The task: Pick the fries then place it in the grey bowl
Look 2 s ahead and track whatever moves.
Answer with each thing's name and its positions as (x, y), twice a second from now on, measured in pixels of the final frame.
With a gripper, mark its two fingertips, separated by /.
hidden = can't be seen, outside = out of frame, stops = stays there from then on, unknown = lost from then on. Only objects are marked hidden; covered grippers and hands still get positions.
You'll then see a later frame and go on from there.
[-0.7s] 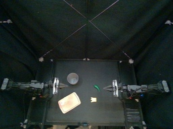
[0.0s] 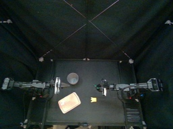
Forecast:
right gripper: (96, 86)/(96, 90) (96, 89)/(95, 93) (95, 91)/(94, 97) (95, 93)/(94, 100) (95, 95)/(94, 102)

